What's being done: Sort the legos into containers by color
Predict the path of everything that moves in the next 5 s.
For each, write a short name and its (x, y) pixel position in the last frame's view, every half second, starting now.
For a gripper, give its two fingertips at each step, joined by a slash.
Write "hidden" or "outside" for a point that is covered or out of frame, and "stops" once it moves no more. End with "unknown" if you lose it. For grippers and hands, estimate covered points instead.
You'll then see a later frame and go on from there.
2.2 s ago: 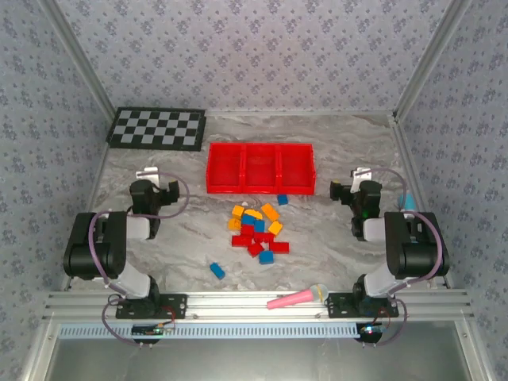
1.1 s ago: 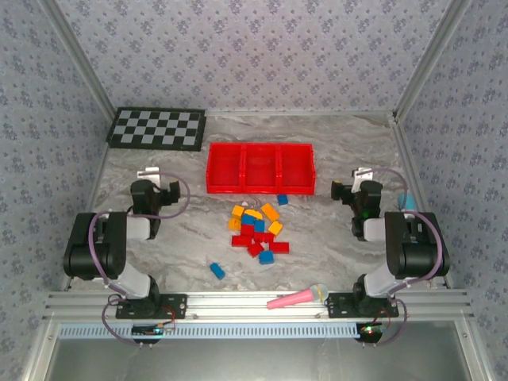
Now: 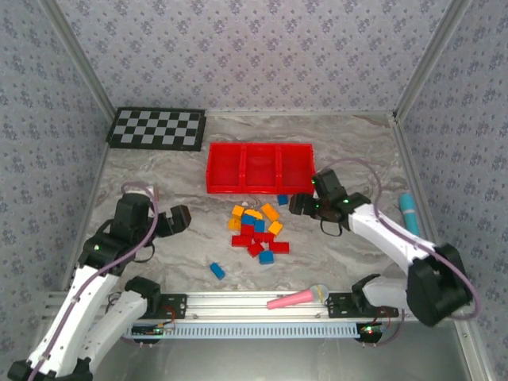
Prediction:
small blue lego brick: (283, 199) hidden hidden hidden hidden hidden hidden (292, 179) hidden (292, 179) (292, 179)
robot's left gripper: (156, 220)/(184, 212) (154, 224)/(182, 217) (155, 224)/(184, 217) (153, 224)/(182, 216) (148, 223)/(178, 215) (150, 220)/(178, 214) (169, 218)/(193, 215) (167, 219)/(192, 216) (153, 229)/(181, 220) (138, 247)/(166, 235) (129, 264)/(158, 251)
robot's right gripper: (295, 205)/(317, 210) (275, 204)/(298, 205) (272, 197)/(291, 195) (278, 200)/(291, 198) (280, 199)/(288, 198) (281, 182)/(289, 181) (294, 166)/(302, 166) (289, 168)/(306, 167) (275, 200)/(297, 195) (239, 263)/(259, 250) (203, 287)/(219, 271)

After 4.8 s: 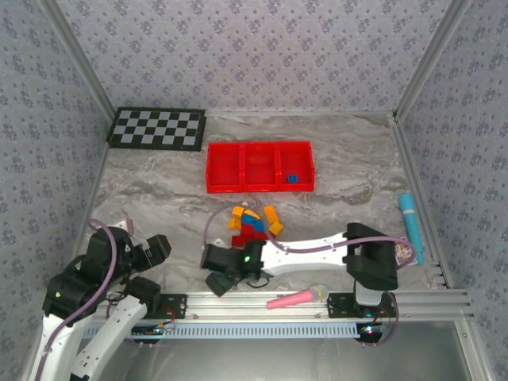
long blue lego brick: (217, 271) hidden hidden hidden hidden hidden hidden (287, 161) (285, 164) (290, 161) (294, 158)
robot's left gripper: (135, 255)/(164, 243) (126, 269)/(155, 256) (126, 270)/(155, 257) (129, 273)/(157, 260) (133, 275)/(159, 260) (135, 272)/(160, 256) (164, 260)/(185, 245) (174, 249)/(198, 237) (172, 241)/(197, 232) (169, 230)/(197, 225) (172, 228)/(199, 225)
robot's right gripper: (216, 282)/(235, 265) (205, 284)/(220, 269) (211, 274)/(226, 260) (212, 270)/(223, 258) (216, 269)/(222, 263) (223, 256)/(228, 252) (262, 188)/(268, 186) (284, 156)/(290, 155) (282, 160)/(295, 158) (284, 179)/(309, 176) (272, 240)/(299, 238)

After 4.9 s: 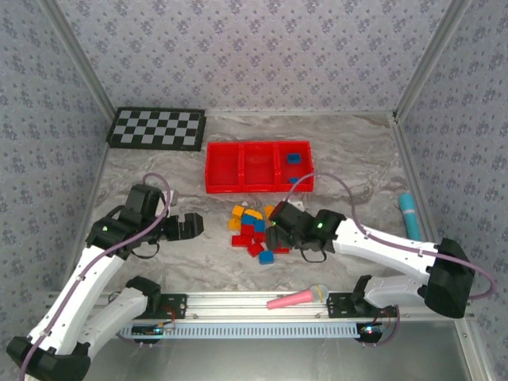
wide blue lego brick: (266, 257) hidden hidden hidden hidden hidden hidden hidden hidden (290, 165) (290, 165)
robot's left gripper: (172, 228)/(199, 225) (174, 227)/(200, 225) (172, 227)/(198, 226) (168, 226)/(194, 225) (163, 226)/(190, 224) (161, 225)/(188, 224) (160, 225)/(187, 223) (158, 225)/(185, 222) (164, 228)/(192, 224) (196, 225)/(226, 227) (215, 207)/(240, 212)
robot's right gripper: (273, 238)/(301, 235) (257, 260)/(280, 257) (259, 261)/(276, 258) (260, 258)/(271, 255) (269, 213)/(280, 211) (288, 158)/(299, 159) (290, 158)/(300, 159) (283, 159)/(300, 161) (287, 170)/(309, 171) (320, 201)/(348, 206) (326, 215)/(354, 222)

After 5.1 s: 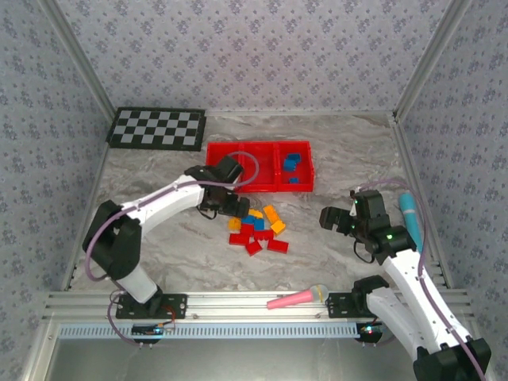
square yellow lego brick: hidden hidden (227, 210) hidden hidden hidden hidden hidden hidden (220, 160) (220, 160)
robot's left gripper: (215, 207)/(240, 212) (224, 208)/(243, 212) (220, 206)/(234, 208) (216, 210)/(229, 211) (218, 211)/(226, 212) (214, 180)/(223, 180) (214, 170)/(222, 170) (215, 162)/(225, 162) (210, 166)/(228, 166) (208, 206)/(237, 208) (198, 215)/(226, 217)
robot's right gripper: (326, 215)/(354, 222) (329, 215)/(357, 223) (330, 216)/(358, 224) (330, 216)/(358, 224) (331, 216)/(359, 224) (331, 216)/(359, 224) (331, 215)/(359, 223) (331, 215)/(359, 223) (330, 215)/(358, 223) (312, 205)/(338, 213) (276, 203)/(298, 199)

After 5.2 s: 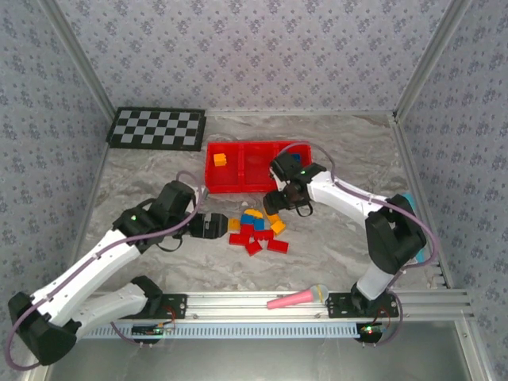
long yellow lego brick: (271, 214) (271, 215) (272, 215) (273, 214) (275, 208) (259, 166) (247, 162) (226, 171) (220, 172) stops
robot's left gripper: (196, 221)/(223, 223) (194, 223)/(220, 226) (193, 225)/(219, 228) (190, 224)/(217, 227) (184, 225)/(211, 228) (181, 226)/(209, 228) (179, 226)/(206, 228) (172, 224)/(200, 225) (174, 225)/(202, 226) (185, 226)/(213, 228) (205, 220)/(231, 222)
robot's right gripper: (272, 208)/(292, 202) (267, 215)/(286, 208) (265, 215)/(281, 209) (269, 214)/(281, 210) (271, 207)/(278, 205) (257, 149)/(264, 148) (240, 160)/(247, 159) (221, 166)/(229, 165) (211, 164)/(232, 162) (235, 157)/(263, 153) (297, 188)/(326, 190)

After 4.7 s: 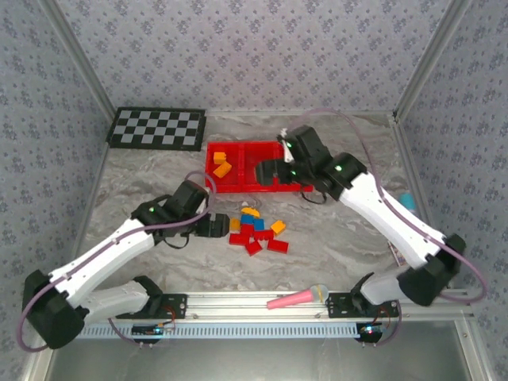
square yellow lego brick: (233, 224) (233, 224) (233, 224) (233, 223) (232, 223) hidden hidden hidden (229, 179) hidden hidden
robot's left gripper: (195, 224)/(223, 225) (210, 220)/(234, 220) (211, 224)/(232, 222) (218, 225)/(236, 222) (219, 225)/(231, 223) (213, 222)/(221, 220) (202, 194)/(210, 191) (218, 165)/(225, 163) (216, 166)/(235, 162) (220, 174)/(247, 171) (268, 198)/(291, 213)
robot's right gripper: (261, 171)/(291, 167) (305, 196)/(334, 199) (306, 198)/(334, 203) (305, 199)/(334, 203) (305, 199)/(334, 203) (308, 200)/(337, 204) (316, 209)/(346, 214) (329, 219)/(359, 225) (331, 220)/(361, 226) (332, 219)/(362, 226) (346, 216)/(376, 226)

